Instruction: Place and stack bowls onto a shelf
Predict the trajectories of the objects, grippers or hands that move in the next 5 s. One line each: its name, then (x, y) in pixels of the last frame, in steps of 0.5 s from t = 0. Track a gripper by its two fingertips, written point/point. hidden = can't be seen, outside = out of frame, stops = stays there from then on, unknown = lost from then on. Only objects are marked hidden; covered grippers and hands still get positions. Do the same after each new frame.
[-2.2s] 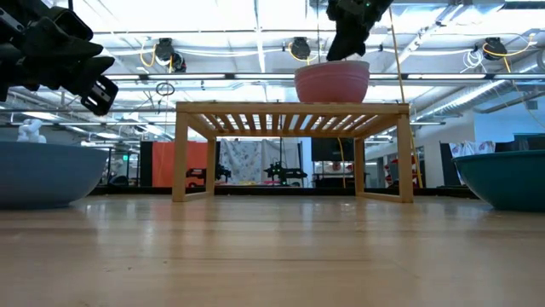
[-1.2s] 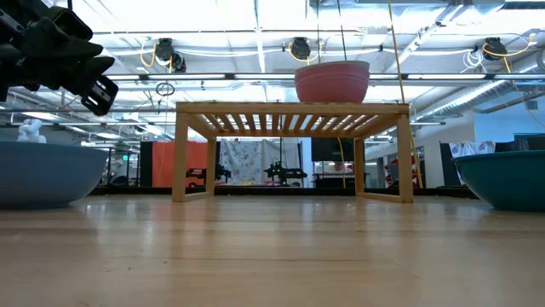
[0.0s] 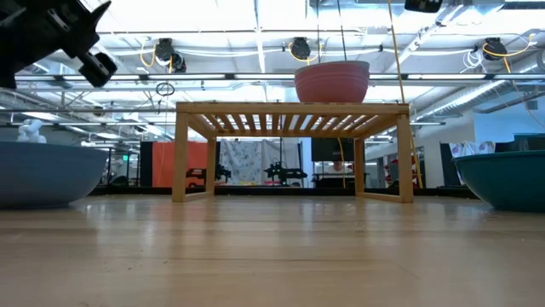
robot's left gripper: outside outside outside outside outside (72, 17)/outside (26, 92)/(14, 79) outside outside (14, 131)/outside (4, 153)/outside
robot's right gripper: outside/(420, 2) outside outside outside outside stops

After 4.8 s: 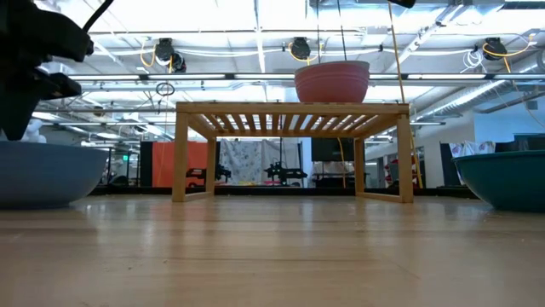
blue-grey bowl: (24, 174) (24, 174) (24, 174) (24, 174) (25, 169) (31, 134) (81, 57) (146, 40) (201, 51) (225, 63) (230, 74)
robot's left gripper: (8, 144)/outside outside (1, 172)/outside (1, 172)/outside outside outside (54, 34)/(54, 34) (132, 28)/(132, 28) (197, 33)/(197, 33) (220, 69)/(220, 69) (224, 78)/(224, 78)

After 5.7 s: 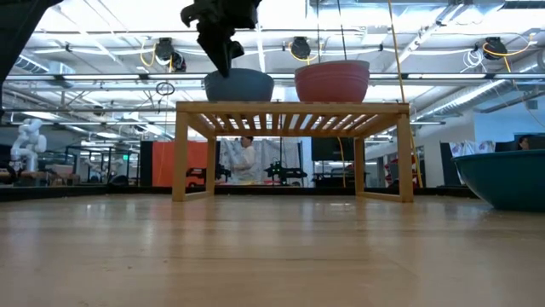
robot's left gripper: (228, 78)/(227, 77) (227, 80)/(225, 79) (226, 79)/(225, 78) (225, 79)/(224, 79) (223, 66)/(221, 65) (199, 14)/(197, 12) outside outside outside outside outside

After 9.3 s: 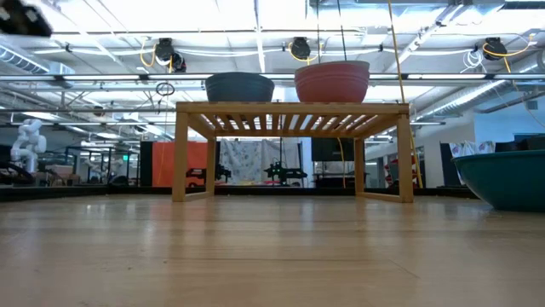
red bowl: hidden (82, 0) (154, 1) (204, 10) (228, 32) (226, 55) (227, 60) (223, 31) (219, 23) (227, 48) (231, 63)
robot's left gripper: outside outside (161, 19)/(161, 19) (203, 25)/(203, 25) (218, 53)/(218, 53) (217, 70)/(217, 70) (217, 72)/(218, 71) (214, 46)/(214, 46) (210, 28)/(210, 28) (218, 59)/(218, 59) (222, 72)/(222, 72)

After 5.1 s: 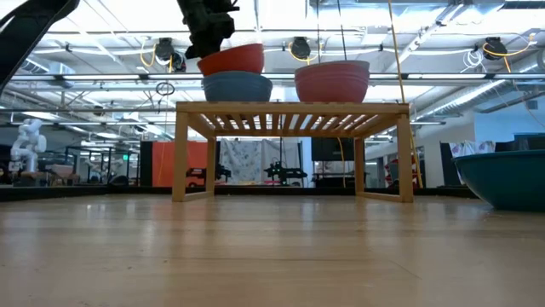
red bowl: (232, 65) (230, 63) (231, 75) (232, 83) (234, 81) (233, 72) (235, 73) (234, 74) (231, 79) (233, 74) (234, 74)
robot's left gripper: (221, 72)/(221, 72) (219, 72)/(219, 71) (221, 83)/(221, 83) (221, 83)/(223, 82) (224, 81)/(225, 80) (222, 71)/(223, 70) (223, 71)/(224, 70) (221, 73)/(222, 72) (218, 74)/(220, 73) (222, 71)/(223, 70) (224, 70)/(225, 69)

